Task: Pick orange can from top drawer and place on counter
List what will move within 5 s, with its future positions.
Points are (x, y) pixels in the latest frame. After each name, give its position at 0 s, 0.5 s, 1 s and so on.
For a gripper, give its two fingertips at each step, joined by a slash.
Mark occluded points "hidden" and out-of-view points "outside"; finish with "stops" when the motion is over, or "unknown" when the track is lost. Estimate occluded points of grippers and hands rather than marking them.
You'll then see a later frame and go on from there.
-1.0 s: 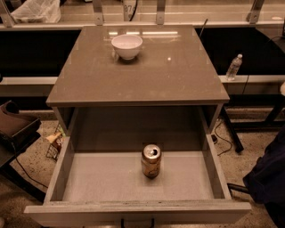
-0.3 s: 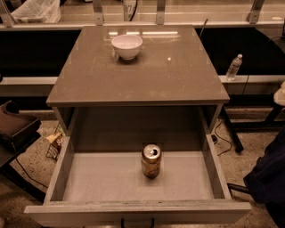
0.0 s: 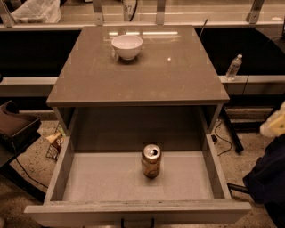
robot gripper: (261, 130)/(283, 67) (241, 149)/(263, 80) (217, 162)/(231, 100) (206, 167)/(217, 105) (186, 175)/(196, 118) (170, 179)/(180, 125) (160, 180)/(170, 129) (153, 179)/(161, 130) (146, 175)/(153, 134) (142, 164)/(146, 140) (141, 163)/(146, 141)

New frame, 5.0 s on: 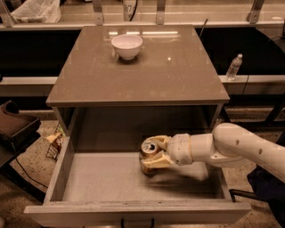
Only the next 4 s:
orange soda can: (149, 157) (154, 144) (162, 123) (164, 92) (166, 61) (168, 58) (170, 61) stops
robot gripper: (141, 163)/(146, 141) (146, 148)/(151, 126) (153, 124)/(159, 105) (155, 91)/(162, 74) (156, 58)/(166, 43) (158, 55)/(168, 41) (161, 58)/(170, 44) (161, 60)/(171, 46) (161, 60)/(171, 46)

